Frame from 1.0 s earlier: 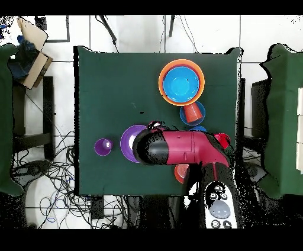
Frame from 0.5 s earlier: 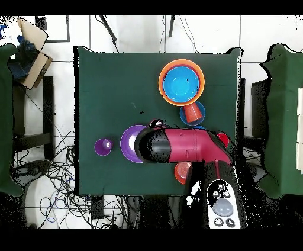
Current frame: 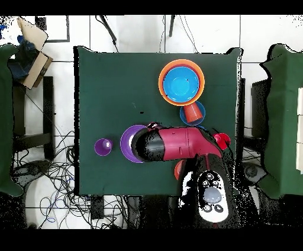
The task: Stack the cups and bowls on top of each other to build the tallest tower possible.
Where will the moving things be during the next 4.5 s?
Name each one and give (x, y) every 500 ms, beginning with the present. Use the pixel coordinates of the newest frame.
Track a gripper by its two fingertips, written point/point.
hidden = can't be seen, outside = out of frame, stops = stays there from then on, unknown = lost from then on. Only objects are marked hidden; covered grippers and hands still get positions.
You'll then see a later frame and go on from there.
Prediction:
small orange bowl: (187, 171) (187, 171) (187, 171) (187, 171) (187, 171) (187, 171) (188, 172) (192, 174) stops
gripper: (162, 127)/(170, 133) (167, 136)/(175, 141) (180, 140)/(189, 145) (182, 142)/(191, 147) (173, 146)/(181, 150) (168, 152)/(176, 155) (172, 164)/(181, 167) (178, 170)/(186, 174) (177, 170)/(184, 174) (178, 171)/(178, 171)

